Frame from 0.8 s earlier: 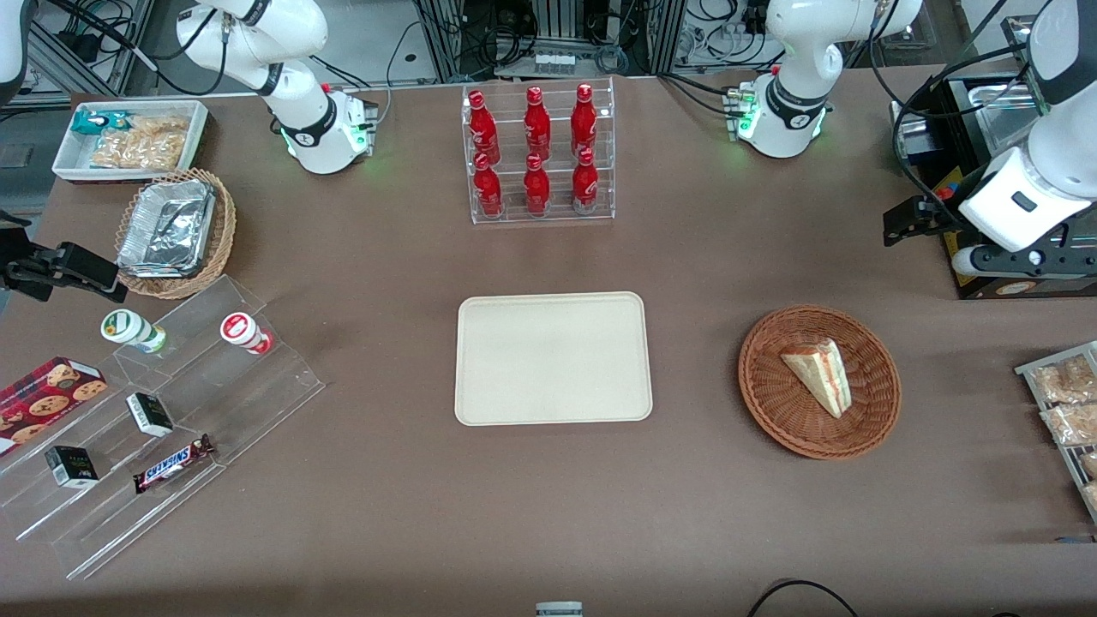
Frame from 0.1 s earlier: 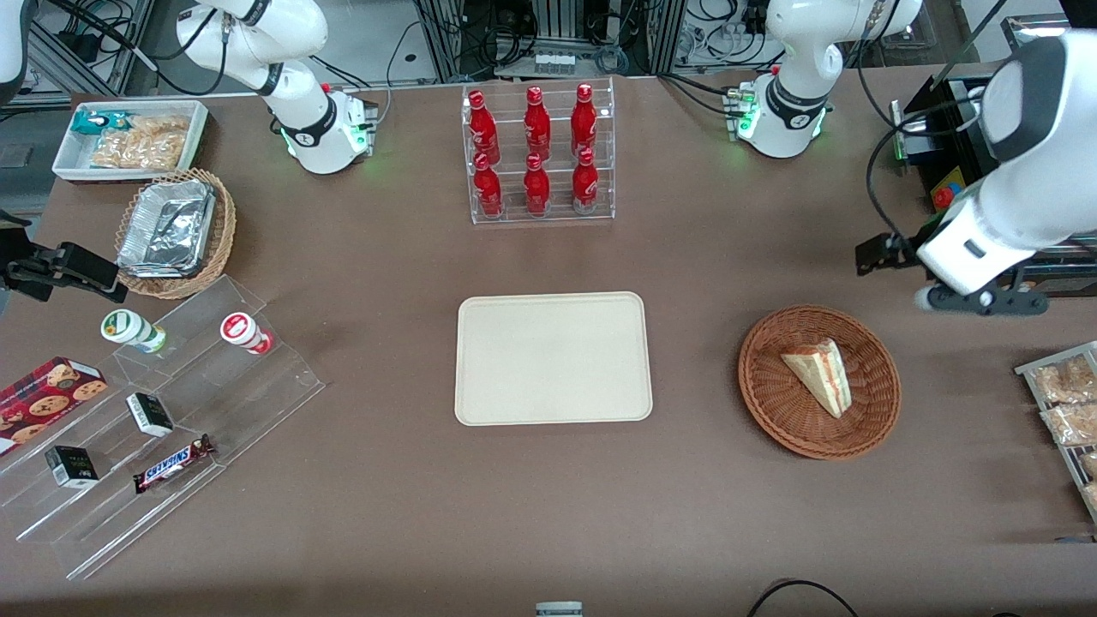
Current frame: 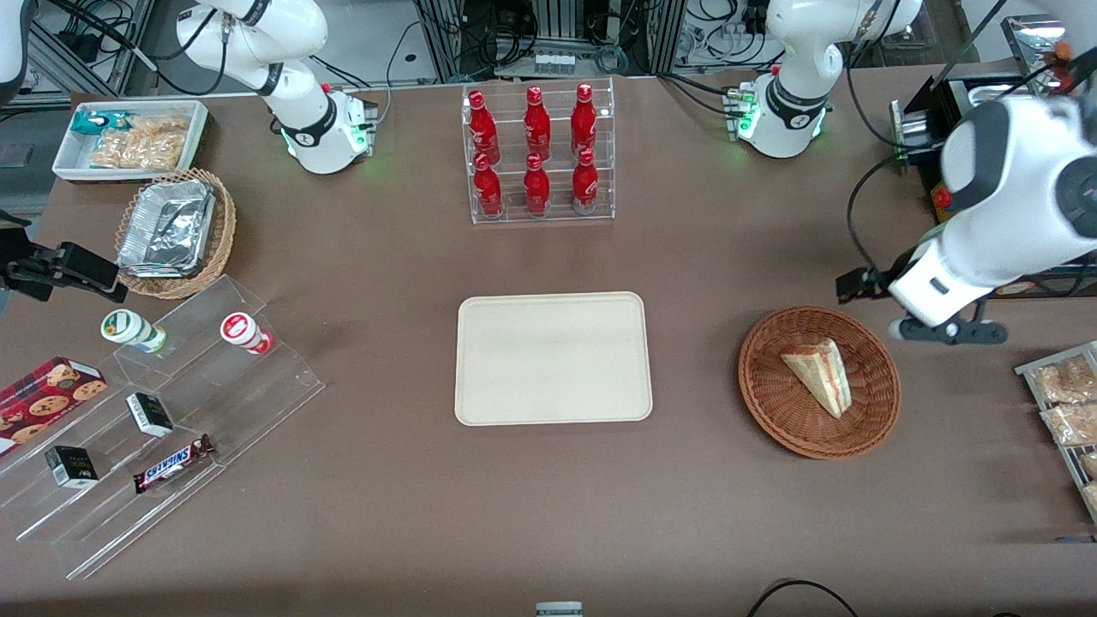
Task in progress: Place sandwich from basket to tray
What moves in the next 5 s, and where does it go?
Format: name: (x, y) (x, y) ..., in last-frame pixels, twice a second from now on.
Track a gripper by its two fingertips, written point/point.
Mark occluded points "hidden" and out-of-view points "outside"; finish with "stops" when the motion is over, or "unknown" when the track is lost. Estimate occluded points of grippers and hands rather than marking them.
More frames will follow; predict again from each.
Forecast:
wrapped triangular sandwich: (819, 375) (819, 375) (819, 375) (819, 375) (816, 373) (749, 368) (639, 358) (570, 349) (552, 350) stops
gripper: (845, 296)/(904, 299) (815, 338)/(862, 326) (812, 363)/(849, 339) (806, 371)/(834, 347) (823, 352)/(834, 347) (744, 341)/(752, 340) (637, 333)/(644, 332) (566, 324)/(573, 324) (546, 329)/(565, 328) (554, 340)/(602, 336) (639, 336)/(694, 325)

